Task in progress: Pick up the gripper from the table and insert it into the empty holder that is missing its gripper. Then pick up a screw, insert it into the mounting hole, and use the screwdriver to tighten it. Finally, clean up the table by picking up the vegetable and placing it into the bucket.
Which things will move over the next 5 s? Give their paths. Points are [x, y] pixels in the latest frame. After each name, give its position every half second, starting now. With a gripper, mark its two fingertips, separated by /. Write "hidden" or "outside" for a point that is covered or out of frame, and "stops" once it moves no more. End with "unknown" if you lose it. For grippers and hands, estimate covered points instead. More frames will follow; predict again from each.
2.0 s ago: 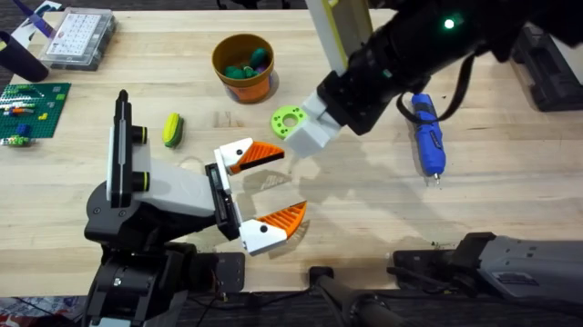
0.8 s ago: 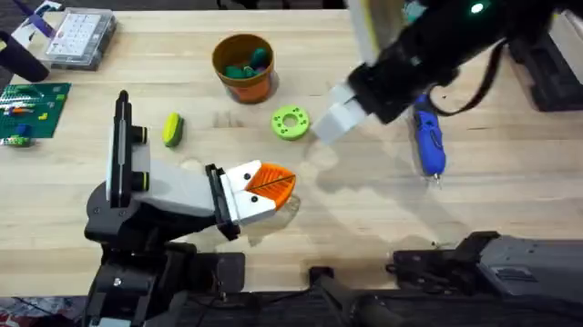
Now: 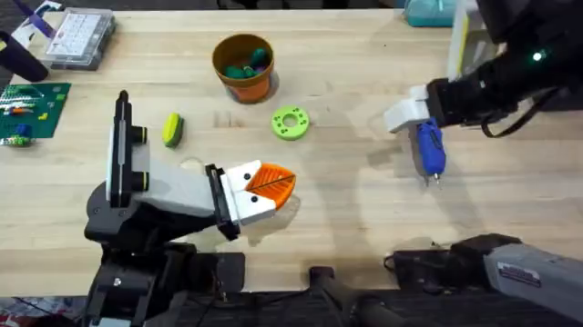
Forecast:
blue electric screwdriver: [428, 135] [428, 135] [428, 135] [428, 135] [429, 135] [430, 134] [433, 131] [438, 122] [483, 72] [484, 42] [455, 24]
robot's right gripper: [391, 129]/[435, 125] [414, 122]/[456, 123] [405, 116]/[442, 112] [405, 127]/[441, 125] [405, 127]/[441, 124] [424, 122]/[426, 121] [425, 121]/[425, 121] [432, 108]/[432, 108] [474, 48]/[474, 48] outside outside

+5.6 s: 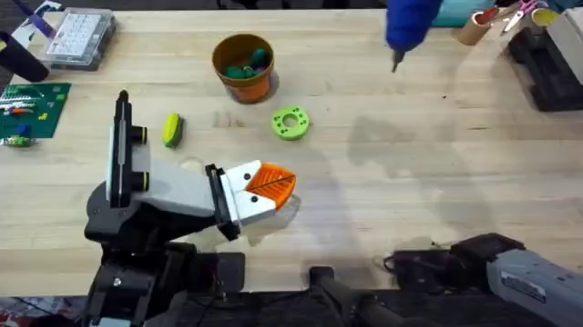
blue electric screwdriver: [421, 2] [358, 15] [293, 29] [254, 41] [234, 51] [227, 58] [216, 67] [209, 75] [208, 80] [207, 82] [205, 88]
robot's right gripper: outside outside outside outside outside [184, 21]/[184, 21] [177, 49]/[177, 49] [173, 58]/[173, 58] [181, 74]/[181, 74] [181, 79]/[181, 79] [180, 84]/[180, 84]

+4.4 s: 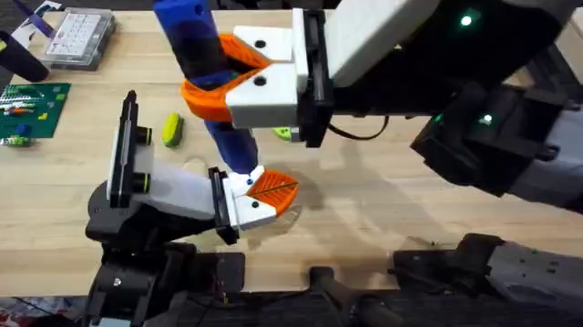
blue electric screwdriver: [208, 81] [205, 88] [205, 87] [204, 86] [209, 85] [209, 87] [209, 89] [210, 70] [211, 36] [243, 30] [296, 41]
robot's right gripper: [182, 77]/[182, 77] [180, 84]/[180, 84] [176, 75]/[176, 75] [179, 81]/[179, 81] [183, 83]/[183, 83] [183, 84]/[183, 84] [184, 85]/[184, 85] [187, 88]/[187, 88] [178, 66]/[178, 66] outside [282, 32]/[282, 32]

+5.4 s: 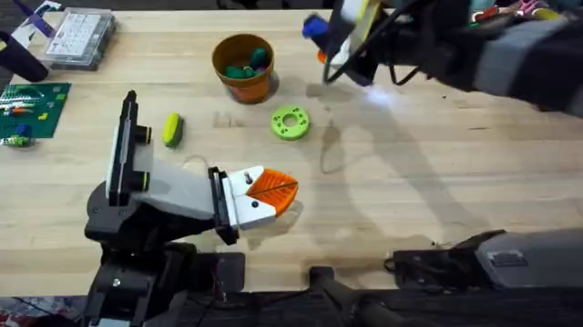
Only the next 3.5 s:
blue electric screwdriver: [339, 50] [348, 66] stops
small black screw: [248, 178] [248, 178] [248, 178] [247, 176] [246, 173] [241, 167] [223, 151] [208, 137]
robot's right gripper: [323, 43]/[323, 43] [333, 70]/[333, 70] [333, 81]/[332, 41] stops

